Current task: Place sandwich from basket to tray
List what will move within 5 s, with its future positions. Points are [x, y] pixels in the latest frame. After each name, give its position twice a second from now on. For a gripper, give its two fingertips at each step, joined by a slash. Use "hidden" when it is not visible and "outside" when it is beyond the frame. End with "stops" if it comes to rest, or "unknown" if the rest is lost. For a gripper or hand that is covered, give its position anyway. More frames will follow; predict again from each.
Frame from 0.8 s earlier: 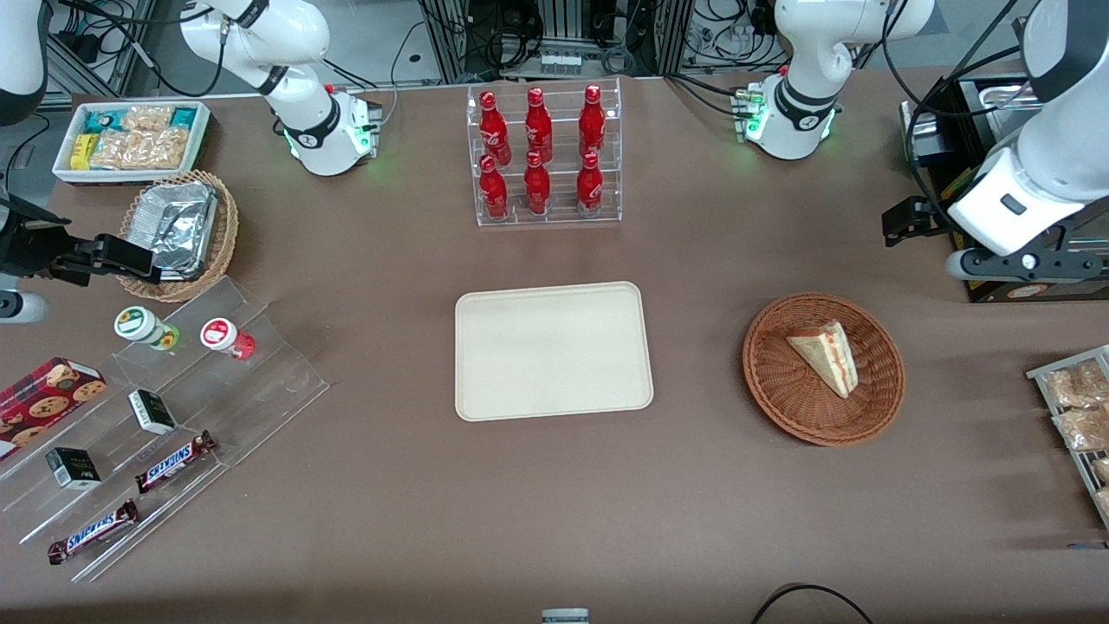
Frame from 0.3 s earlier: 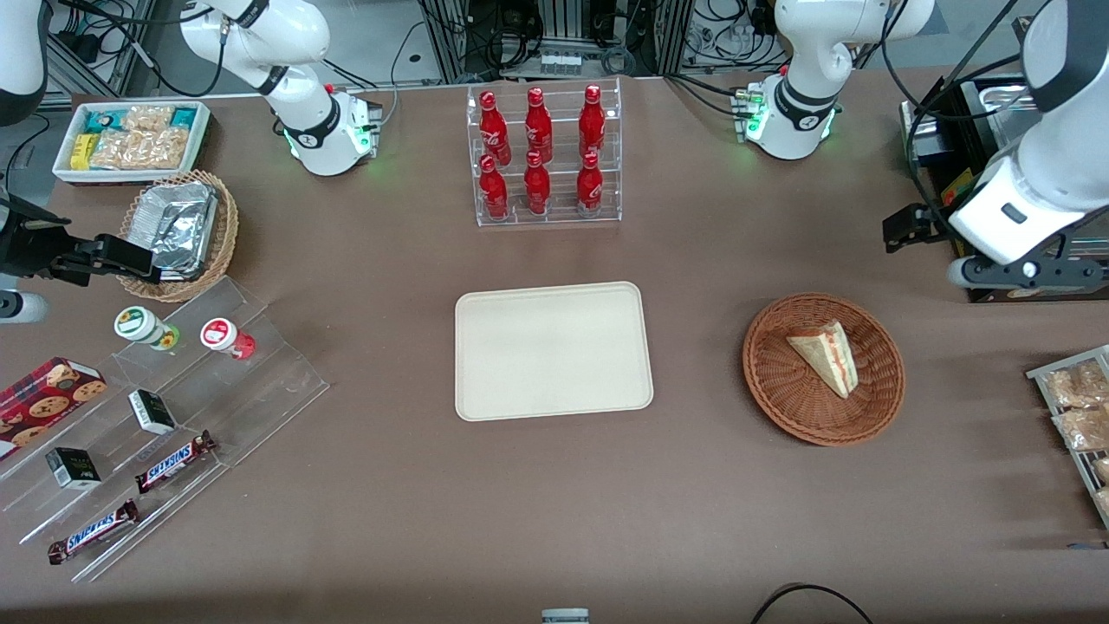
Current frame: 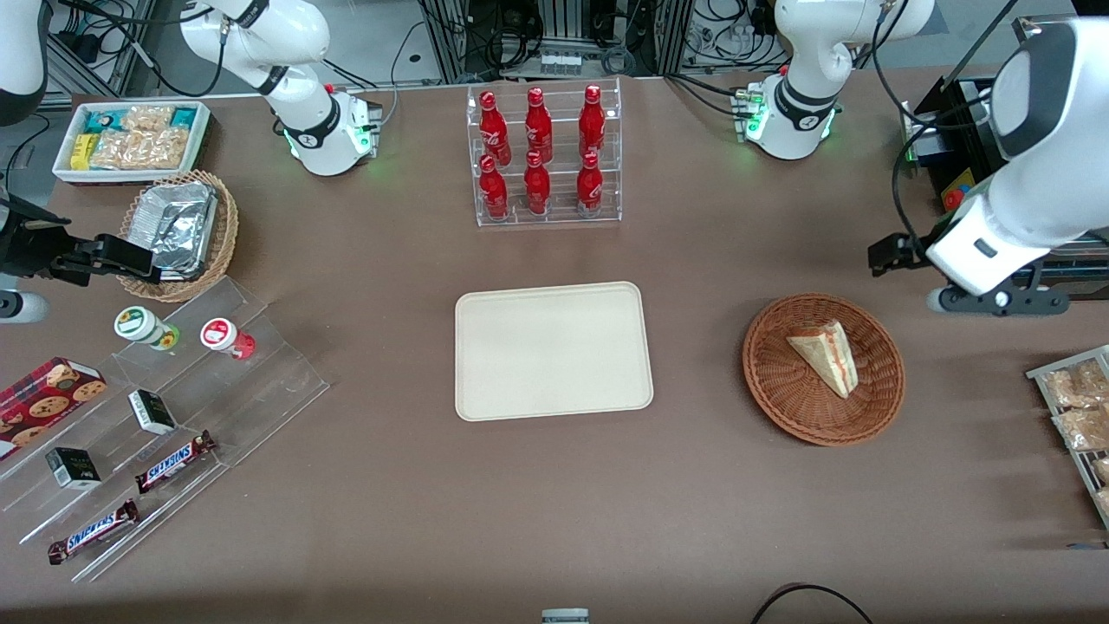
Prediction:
triangular sandwich: [827, 355] [827, 355] [827, 355] [827, 355] [827, 355] [827, 355] [827, 355] [827, 355] [818, 349] [760, 342] [669, 336]
gripper: [877, 271]/[943, 272] [861, 310]/[920, 309] [845, 333]/[898, 329] [837, 344]/[879, 320] [835, 353]/[869, 321] [819, 357]/[853, 327] [810, 360]/[844, 331] [809, 354]/[834, 332] [816, 336]/[827, 329] [755, 320]/[763, 317] [666, 307]/[675, 306]

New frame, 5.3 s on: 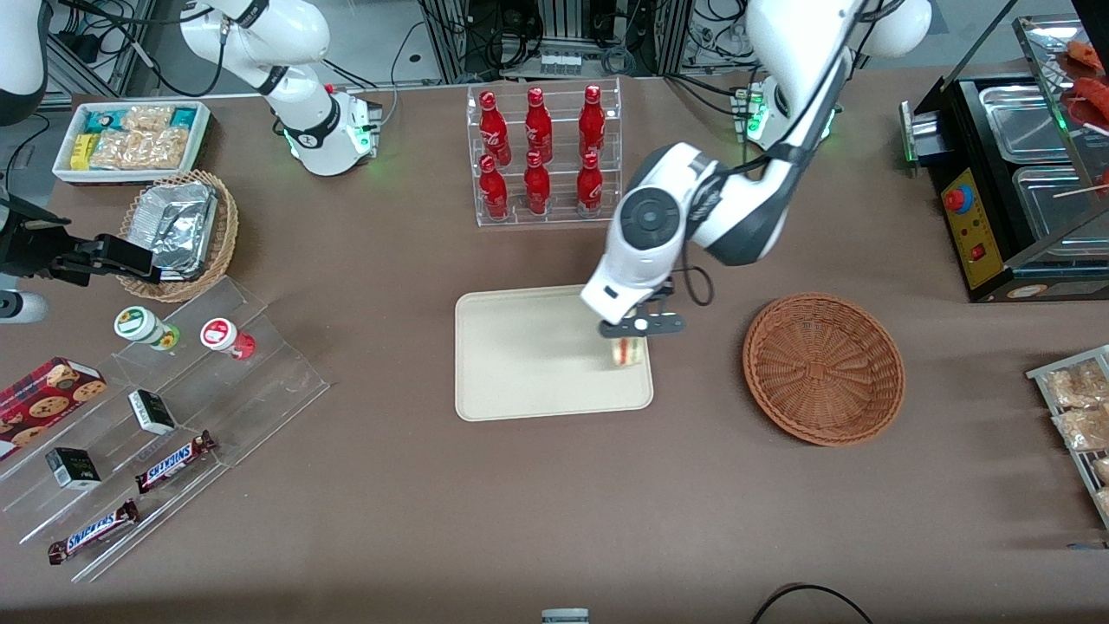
triangular sandwich: [622, 333] [576, 335] [558, 345] [556, 352] stops
gripper: [624, 304]/[632, 303] [570, 305]/[579, 304] [552, 322]/[560, 321] [550, 332]/[558, 330] [550, 335]/[559, 333] [532, 336]/[566, 328] [534, 314]/[585, 304] [598, 312]/[654, 311] [686, 305]/[745, 311] [756, 278]/[817, 288] [819, 245]/[883, 255]

